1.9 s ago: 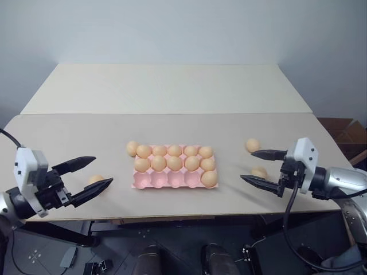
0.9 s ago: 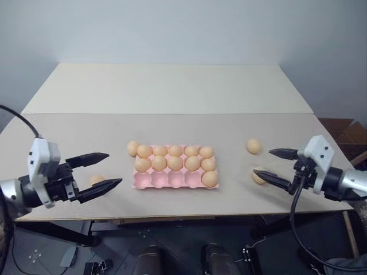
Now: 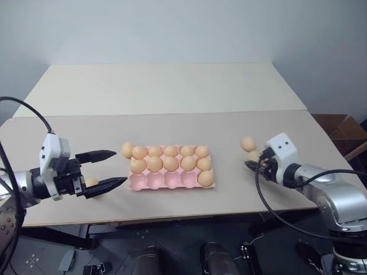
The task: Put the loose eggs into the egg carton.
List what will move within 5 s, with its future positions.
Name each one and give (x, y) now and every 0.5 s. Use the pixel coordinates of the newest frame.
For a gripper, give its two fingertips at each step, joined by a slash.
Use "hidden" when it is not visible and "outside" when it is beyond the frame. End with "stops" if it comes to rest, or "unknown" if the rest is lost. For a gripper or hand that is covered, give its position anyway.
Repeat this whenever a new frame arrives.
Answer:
beige egg: (256, 158) (198, 171) (193, 175) (189, 178) stops
beige egg: (248, 144) (249, 145) (248, 144) (248, 144) (253, 143) (249, 142) (200, 158) (173, 170) (172, 175) (171, 179) (170, 179)
left gripper: (116, 153)/(128, 178) (116, 156)/(128, 180) (98, 158)/(111, 180) (84, 162)/(99, 183) (99, 155)/(112, 177) (106, 153)/(119, 176) (107, 152)/(120, 176) (107, 153)/(120, 176) (106, 155)/(119, 177) (105, 156)/(119, 177) (87, 159)/(103, 179)
right gripper: (262, 153)/(244, 162) (204, 164)/(188, 179) (235, 163)/(221, 180) (261, 160)/(249, 180) (256, 139)/(242, 154) (248, 133)/(239, 146) (203, 150)/(189, 164) (191, 159)/(177, 174) (223, 154)/(211, 174) (249, 149)/(238, 172) (245, 148)/(235, 172)

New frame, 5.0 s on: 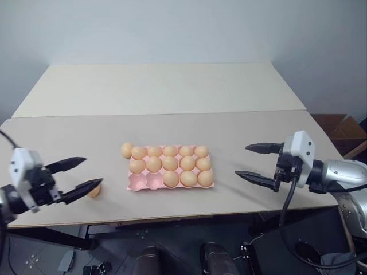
beige egg: (92, 188) (94, 186) (96, 185) (104, 171) (155, 174) (154, 178) stops
left gripper: (87, 159)/(103, 179) (78, 173)/(96, 189) (88, 176)/(104, 188) (100, 166)/(113, 176) (153, 167)/(163, 182) (123, 150)/(136, 170) (73, 164)/(91, 183) (91, 156)/(110, 170) (116, 140)/(134, 146) (120, 137)/(139, 141) (114, 146)/(133, 150)
right gripper: (245, 148)/(235, 172) (238, 150)/(229, 175) (234, 150)/(224, 175) (234, 147)/(224, 173) (234, 143)/(222, 168) (234, 143)/(222, 168) (239, 152)/(229, 177) (240, 151)/(231, 175) (237, 149)/(226, 173) (236, 150)/(224, 174) (233, 151)/(222, 175)

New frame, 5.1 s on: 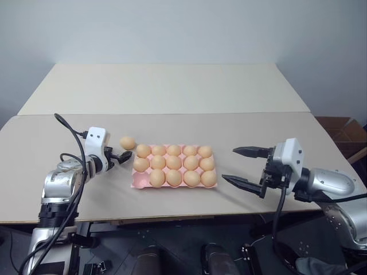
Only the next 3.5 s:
beige egg: (127, 143) (134, 140) (131, 142) (130, 143) (133, 152) (138, 164) (142, 175) (141, 176)
left gripper: (113, 148)/(132, 152) (116, 140)/(134, 148) (124, 137)/(141, 148) (128, 136)/(143, 144) (135, 143)/(146, 155) (144, 152)/(150, 169) (149, 158)/(152, 181) (100, 158)/(110, 178)
right gripper: (232, 151)/(221, 175) (231, 150)/(220, 174) (229, 147)/(217, 172) (226, 148)/(214, 173) (226, 148)/(213, 173) (226, 148)/(213, 173) (225, 149)/(212, 173) (245, 143)/(233, 167)

